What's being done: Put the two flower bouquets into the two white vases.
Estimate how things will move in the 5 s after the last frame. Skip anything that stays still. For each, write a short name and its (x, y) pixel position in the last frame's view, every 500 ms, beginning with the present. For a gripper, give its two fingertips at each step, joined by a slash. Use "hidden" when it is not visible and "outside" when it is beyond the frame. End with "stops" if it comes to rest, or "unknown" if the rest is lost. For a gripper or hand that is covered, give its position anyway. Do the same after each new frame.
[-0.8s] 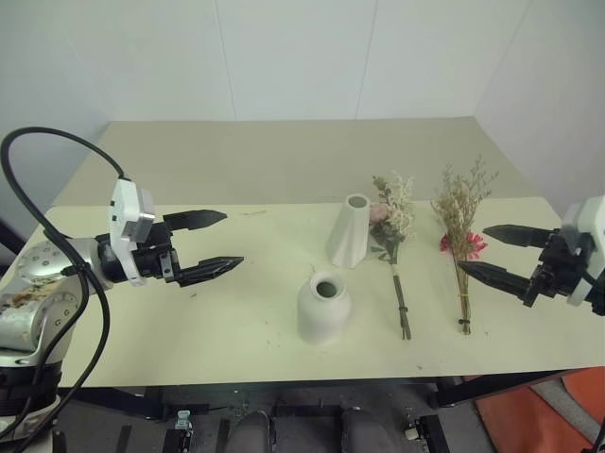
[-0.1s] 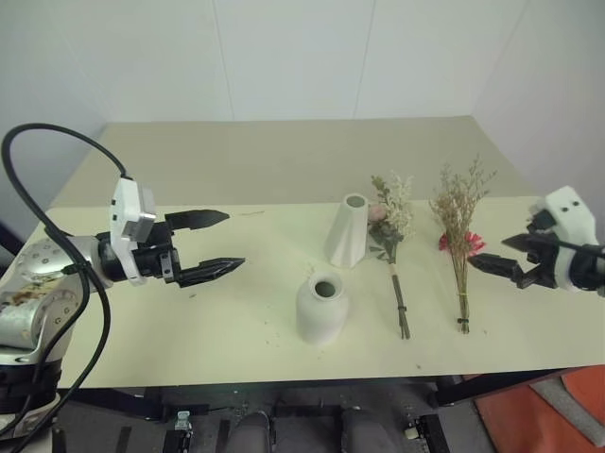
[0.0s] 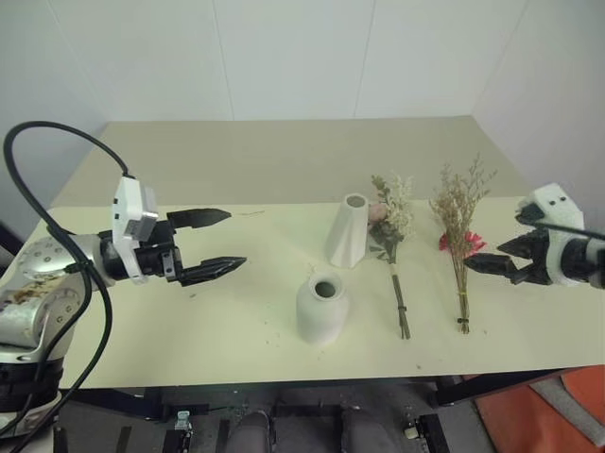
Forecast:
dried bouquet with red flowers: (461, 236) (452, 239) (442, 243) (445, 236) (441, 236) (472, 150) (473, 33) (394, 40) (362, 83) (346, 125) (351, 154)
left gripper: (232, 214)/(248, 259) (235, 216)/(250, 261) (238, 219)/(252, 263) (238, 218)/(252, 263) (240, 217)/(254, 261) (240, 208)/(254, 250) (241, 179)/(254, 220) (245, 176)/(260, 210) (243, 174)/(260, 208) (242, 174)/(259, 209) (233, 183)/(250, 217)
right gripper: (496, 247)/(463, 261) (478, 263)/(458, 273) (460, 279)/(454, 284) (457, 279)/(454, 283) (454, 278)/(451, 282) (467, 208)/(463, 211) (432, 109)/(427, 111) (370, 123)/(364, 125) (354, 155)/(348, 157) (354, 176)/(337, 185) (416, 190)/(388, 208)

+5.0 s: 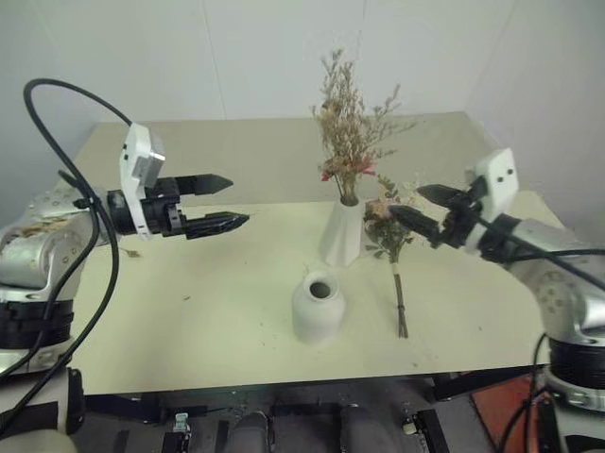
pink rose bouquet: (392, 243) (396, 244) (397, 243) (454, 173) (475, 92) (414, 70) (363, 75) (334, 96) (321, 124) (312, 153) (307, 196)
left gripper: (233, 183)/(250, 217) (208, 199)/(217, 243) (191, 216)/(191, 267) (193, 223)/(192, 276) (201, 228)/(200, 280) (199, 224)/(199, 276) (198, 217)/(197, 270) (199, 216)/(197, 270) (202, 216)/(200, 270) stops
right gripper: (416, 190)/(388, 208) (397, 248)/(382, 258) (396, 267)/(390, 272) (434, 208)/(430, 211) (433, 146)/(427, 148) (377, 139)/(371, 141) (331, 149)/(325, 152) (309, 180)/(304, 183) (305, 210)/(300, 214) (303, 234)/(298, 239) (320, 237)/(302, 268)

